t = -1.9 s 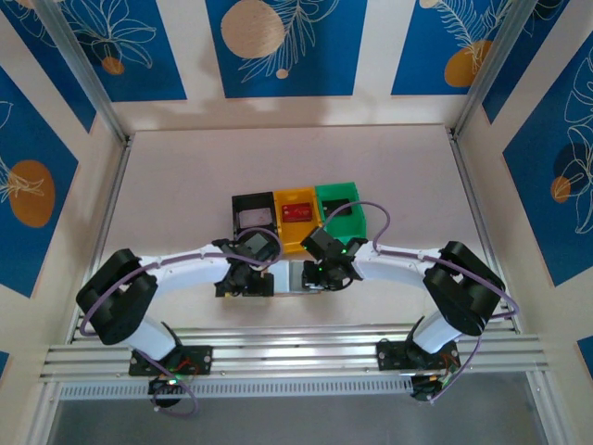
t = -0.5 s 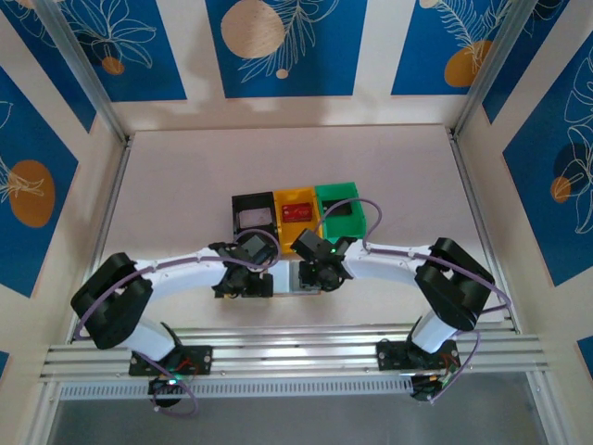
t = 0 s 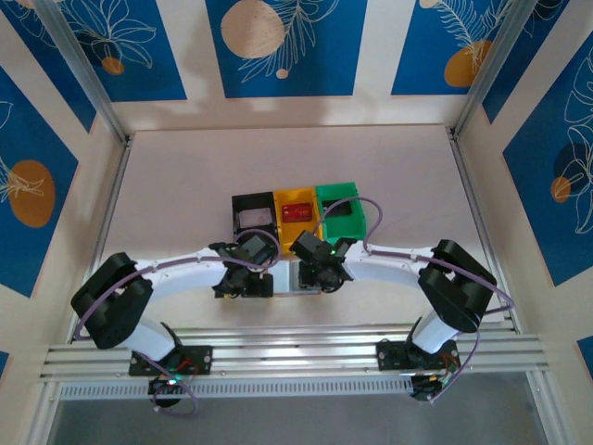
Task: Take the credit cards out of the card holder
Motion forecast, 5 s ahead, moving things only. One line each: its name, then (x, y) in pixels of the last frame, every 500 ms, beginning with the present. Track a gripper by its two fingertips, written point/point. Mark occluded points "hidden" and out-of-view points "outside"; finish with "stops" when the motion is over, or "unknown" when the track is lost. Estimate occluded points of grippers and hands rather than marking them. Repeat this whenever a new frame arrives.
robot's right gripper: (306, 281)/(315, 281) (308, 282)/(315, 282) (310, 283)/(312, 283) (308, 282)/(309, 282) (308, 282)/(309, 282) (306, 281)/(309, 281) (301, 281)/(306, 280) (293, 278)/(300, 278) (287, 279)/(295, 278) stops

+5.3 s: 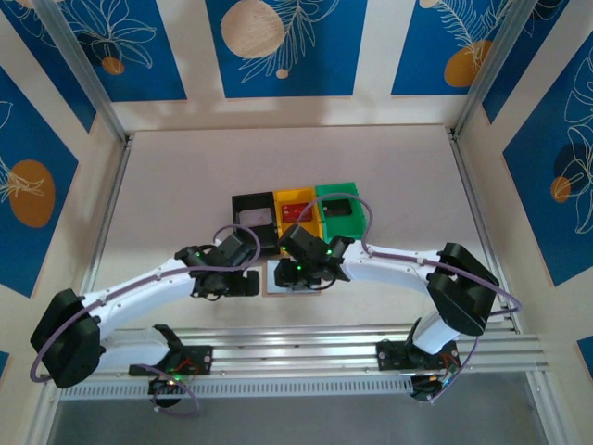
robot's left gripper: (216, 287)/(250, 286) (215, 289)/(249, 288) (225, 288)/(258, 286) (229, 291)/(262, 290) stops
robot's right gripper: (280, 280)/(288, 279) (277, 275)/(286, 275) (285, 274)/(291, 274) (287, 272)/(293, 273) (286, 273)/(292, 274) (285, 271)/(291, 271) (285, 268)/(291, 269) (283, 267)/(288, 268) (285, 269)/(288, 269) stops

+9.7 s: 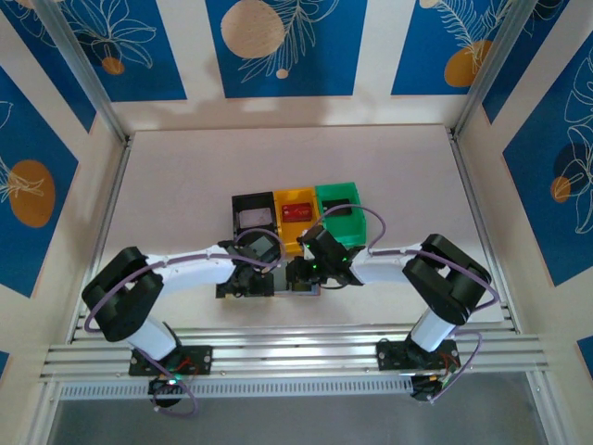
black credit card: (279, 276) (281, 276) (287, 275) (293, 275) (300, 271) (302, 269) (300, 267) (296, 267) (294, 268) (293, 268) (287, 264)
robot's left gripper: (230, 296)/(263, 295) (230, 295)/(263, 295) (230, 295)/(263, 295) (230, 295)/(263, 295) (233, 293)/(266, 292) (252, 278)/(283, 280) (269, 279)/(292, 283) (284, 273)/(299, 277) (288, 274)/(296, 275) (290, 272)/(291, 273) (287, 270)/(287, 270)
robot's right gripper: (287, 275)/(291, 276) (289, 276)/(290, 276) (298, 271)/(299, 272) (301, 272)/(302, 272) (309, 269)/(310, 269) (313, 267)/(314, 267) (310, 265)/(310, 265) (307, 265)/(307, 265) (304, 267)/(304, 267) (302, 270)/(302, 270) (303, 267)/(306, 266)

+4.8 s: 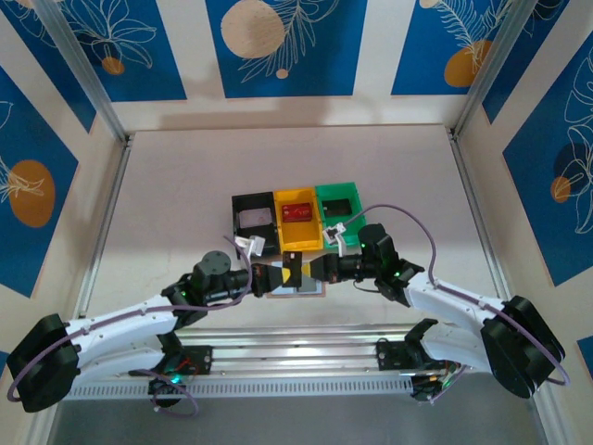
black credit card: (292, 269) (281, 257) (276, 252) (276, 252) (274, 252) (273, 251) (281, 247) (292, 247) (289, 264) (286, 281) (285, 284)
robot's left gripper: (289, 273)/(289, 273) (279, 260)/(279, 260) (274, 254)/(274, 254) (273, 256)/(273, 256) (272, 256)/(272, 256) (271, 255)/(271, 255) (265, 261)/(272, 259) (257, 263)/(275, 270) (267, 271)/(277, 276) (278, 272)/(281, 275) (280, 274)/(280, 274)
robot's right gripper: (303, 269)/(303, 269) (301, 277)/(306, 277) (293, 275)/(300, 273) (285, 265)/(292, 264) (282, 258)/(288, 258) (276, 258)/(279, 258) (287, 253)/(288, 253) (303, 258)/(303, 258) (303, 278)/(303, 278) (296, 287)/(296, 287) (295, 286)/(295, 286)

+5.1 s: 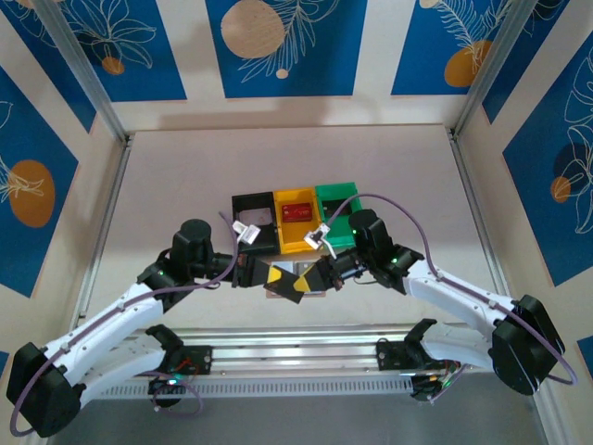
black credit card: (284, 284) (280, 275) (281, 266) (281, 266) (284, 264) (287, 262) (325, 229) (334, 211) (334, 207) stops
robot's left gripper: (280, 274)/(280, 274) (272, 265)/(272, 265) (272, 258)/(272, 258) (272, 260)/(272, 260) (271, 260)/(271, 260) (266, 263)/(276, 260) (223, 228)/(253, 231) (194, 241)/(229, 245) stops
robot's right gripper: (296, 285)/(296, 285) (311, 281)/(312, 276) (305, 279)/(307, 274) (298, 270)/(300, 267) (295, 266)/(295, 266) (301, 262)/(301, 261) (339, 229)/(339, 229) (353, 214)/(353, 214) (348, 194)/(348, 195) (343, 201)/(343, 201) (338, 202)/(338, 202)

